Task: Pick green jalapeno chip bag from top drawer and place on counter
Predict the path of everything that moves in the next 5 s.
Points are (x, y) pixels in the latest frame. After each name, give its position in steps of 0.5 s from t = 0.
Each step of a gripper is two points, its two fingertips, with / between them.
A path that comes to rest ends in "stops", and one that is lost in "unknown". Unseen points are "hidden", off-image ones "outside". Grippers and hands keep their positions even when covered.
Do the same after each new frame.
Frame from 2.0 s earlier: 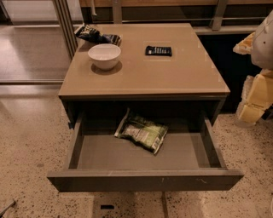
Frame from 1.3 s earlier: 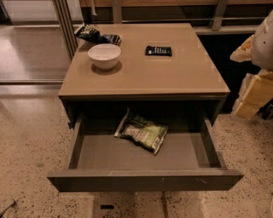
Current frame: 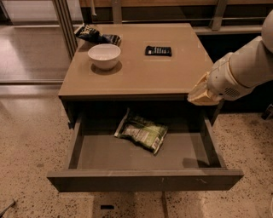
robot gripper: (188, 96)/(189, 100) (189, 99)/(189, 103) (180, 106)/(180, 110) (167, 115)/(167, 119) (159, 121)/(158, 125) (154, 125)/(154, 129) (153, 126)/(153, 131) (157, 119)/(149, 141) (161, 114)/(145, 149) (157, 116)/(143, 150) (154, 119)/(142, 147)

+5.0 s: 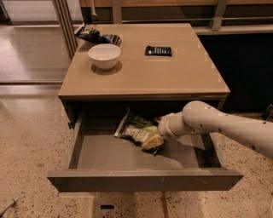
green jalapeno chip bag: (140, 132) (139, 129) (140, 129) (139, 121) (134, 100) (136, 93) (141, 79) (146, 66) (149, 59) (152, 63) (153, 65)
robot gripper: (154, 119)/(142, 147) (153, 123)/(145, 140) (153, 123)/(149, 137) (152, 113)/(150, 128) (148, 88)/(148, 105) (149, 82)/(148, 99) (154, 69)/(153, 85) (159, 58)/(158, 73) (163, 52)/(160, 67) (166, 57)/(162, 70) (167, 59)/(163, 72)

